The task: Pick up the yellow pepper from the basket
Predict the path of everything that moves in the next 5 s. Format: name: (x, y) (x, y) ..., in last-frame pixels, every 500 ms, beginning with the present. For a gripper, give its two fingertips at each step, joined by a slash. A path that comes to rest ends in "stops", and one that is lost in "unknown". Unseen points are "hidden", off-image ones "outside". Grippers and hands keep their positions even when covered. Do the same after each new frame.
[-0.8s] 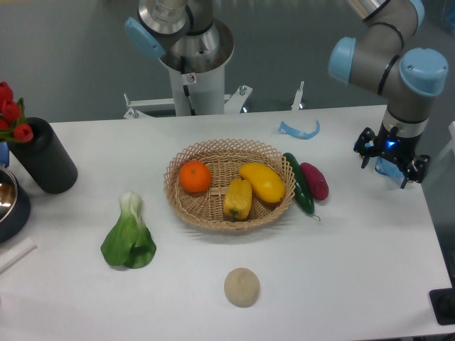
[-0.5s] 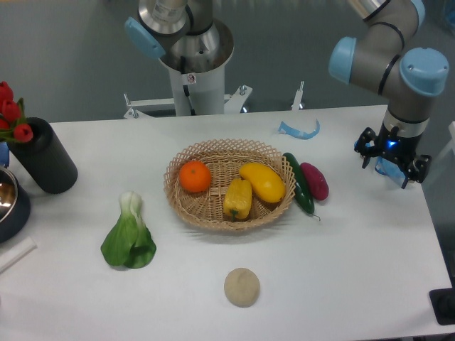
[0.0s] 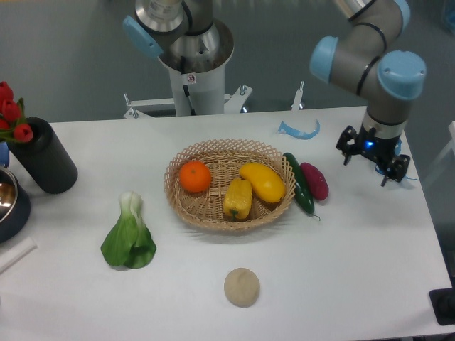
yellow bell pepper: (238, 199) (238, 199) (238, 199) (238, 199) (238, 199) (238, 199) (238, 199) (237, 199) (239, 201) (244, 198) (282, 202)
gripper: (381, 183)/(347, 164) (349, 182)/(316, 163) (298, 200)/(261, 188) (275, 194)/(240, 180) (265, 196)/(230, 184) (259, 201)/(225, 187) (256, 203)/(222, 190) (248, 206)/(225, 197) (246, 206)/(230, 200) (253, 202)/(237, 196) (288, 205)/(270, 200)

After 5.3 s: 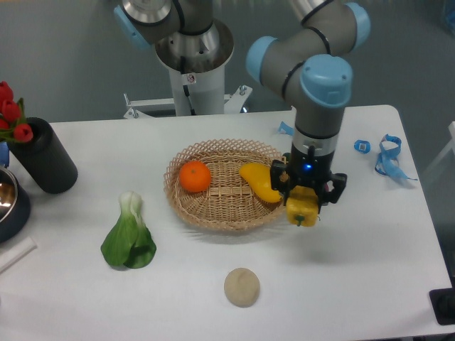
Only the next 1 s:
yellow bell pepper: (303, 205) (328, 205) (354, 205)
gripper: (315, 210)/(296, 206) (341, 214)/(321, 211) (359, 212)/(342, 206)

